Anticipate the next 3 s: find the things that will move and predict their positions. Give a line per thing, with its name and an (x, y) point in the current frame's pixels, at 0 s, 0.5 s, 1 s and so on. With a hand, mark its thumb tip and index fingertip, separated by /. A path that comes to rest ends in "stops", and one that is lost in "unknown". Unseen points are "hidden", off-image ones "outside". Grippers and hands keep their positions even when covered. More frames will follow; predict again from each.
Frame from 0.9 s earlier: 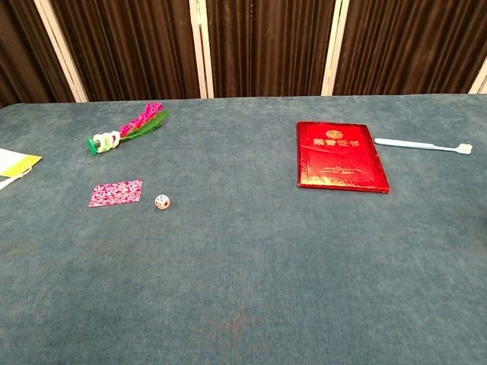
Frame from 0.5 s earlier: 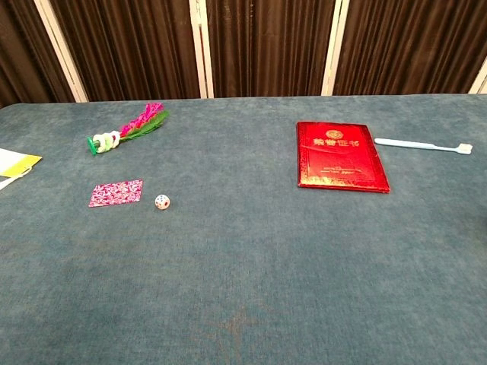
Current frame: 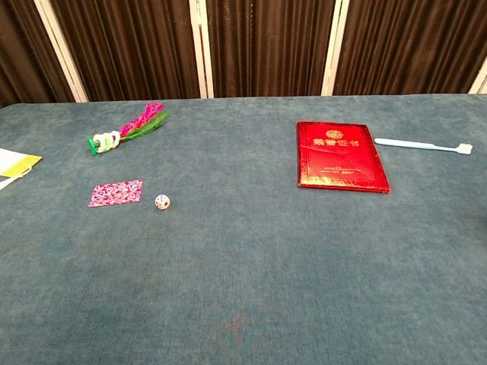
small white die: (162, 202) (162, 202) (162, 202) (161, 203) (155, 205) stops
left robot hand: outside (90, 200)/(128, 165) (121, 215)/(157, 182) (126, 231)/(162, 199) (109, 240)/(146, 204) (89, 224)/(126, 183) outside

